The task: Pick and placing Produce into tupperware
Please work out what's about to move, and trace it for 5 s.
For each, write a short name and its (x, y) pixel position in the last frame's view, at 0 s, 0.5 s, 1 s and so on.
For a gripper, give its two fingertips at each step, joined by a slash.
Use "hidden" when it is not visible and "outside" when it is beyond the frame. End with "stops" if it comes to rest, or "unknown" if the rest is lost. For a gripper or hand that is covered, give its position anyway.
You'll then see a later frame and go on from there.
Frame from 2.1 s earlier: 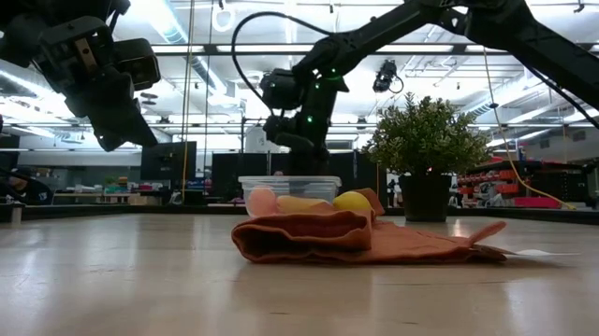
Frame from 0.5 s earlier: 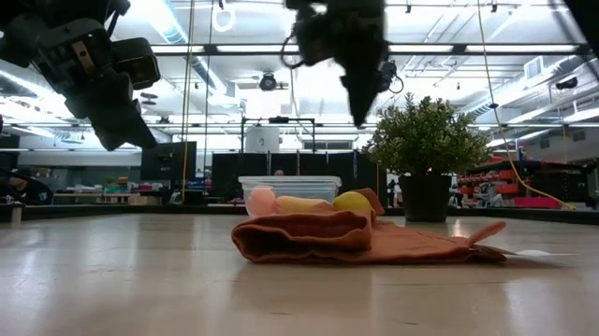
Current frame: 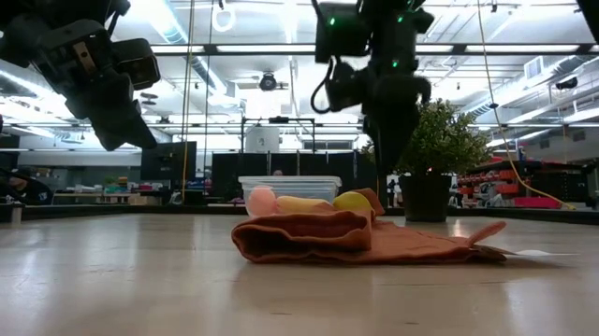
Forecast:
yellow lemon: (354, 206) (354, 206) (354, 206) (354, 206) (354, 206) (356, 206) (353, 201) (334, 169) (297, 138) (276, 115) (281, 145)
robot's right gripper: (387, 175)/(383, 177) (363, 178)/(353, 178) (355, 194)/(349, 189) (358, 211)/(353, 204) (352, 211)/(348, 205) (351, 211)/(349, 206) (356, 208)/(353, 204) (337, 172)/(333, 171) (296, 139)/(297, 139) (271, 107)/(278, 109) (272, 141)/(280, 141)

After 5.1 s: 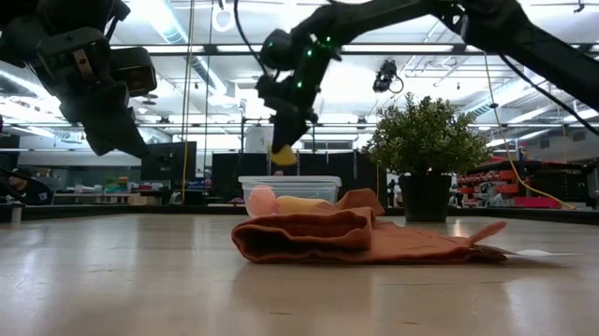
yellow lemon: (283, 154) (274, 169) (279, 177) (286, 192) (286, 193) (286, 193) (285, 191) (276, 192) (276, 193) (279, 193) (281, 194)
robot's right gripper: (273, 149)/(281, 149) (264, 166)/(274, 166) (273, 175)/(283, 175) (277, 186)/(286, 186) (277, 186)/(287, 186) (274, 185)/(285, 186) (271, 184)/(283, 187) (263, 186)/(280, 190) (266, 191)/(283, 194) stops

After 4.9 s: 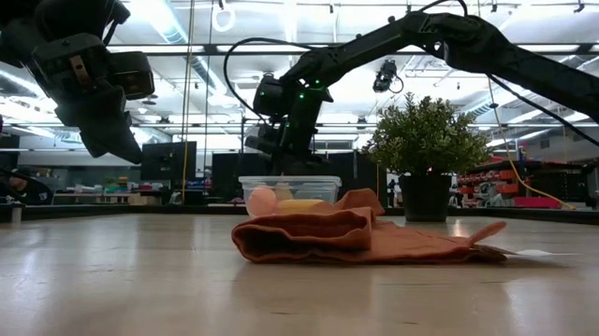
yellow lemon: (280, 193) (285, 195) (288, 200) stops
robot's left gripper: (140, 161)/(139, 158) (140, 161)/(139, 159) (140, 161)/(139, 158) (140, 161)/(139, 158) (140, 161)/(139, 158) (139, 161)/(137, 158) (140, 160)/(139, 157) (194, 59)/(194, 58) (167, 36)/(167, 35) (152, 58)/(151, 57) (153, 82)/(153, 81)
robot's right gripper: (269, 193)/(287, 196) (274, 195)/(293, 199) (276, 195)/(296, 199) (279, 196)/(298, 200) (275, 166)/(292, 171) (288, 105)/(300, 115) (300, 35)/(311, 56) (322, 50)/(330, 72) (313, 68)/(319, 82) (329, 90)/(333, 98) (288, 58)/(289, 59)

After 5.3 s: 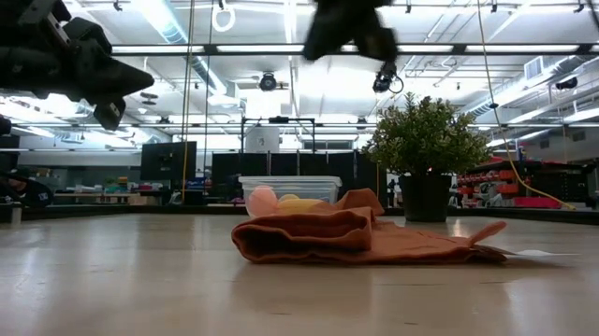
robot's left gripper: (152, 84)/(151, 81) (151, 95)/(150, 94) (155, 102)/(154, 101) (156, 103)/(156, 102) (156, 104)/(156, 102) (156, 104)/(156, 102) (157, 102)/(156, 101) (157, 102)/(156, 101) (157, 103)/(156, 101) (159, 93)/(158, 92) (147, 76)/(144, 74)
robot's right gripper: (307, 62)/(307, 62) (428, 71)/(428, 71) (454, 98)/(454, 98) (444, 84)/(444, 84) (457, 18)/(457, 18) outside (477, 75)/(476, 76) (470, 80)/(470, 80) (468, 101)/(465, 103) (466, 109)/(465, 111) (466, 107)/(465, 108)

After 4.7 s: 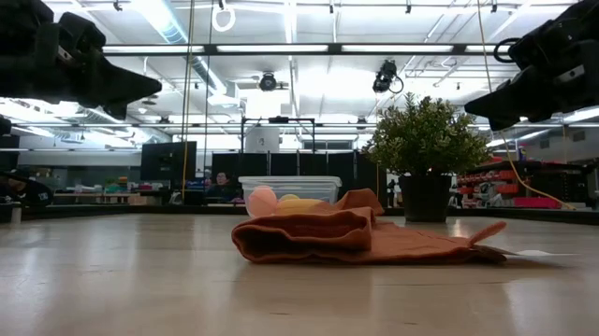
robot's left gripper: (161, 89)/(159, 87) (145, 75)/(143, 73) (151, 79)/(148, 77) stops

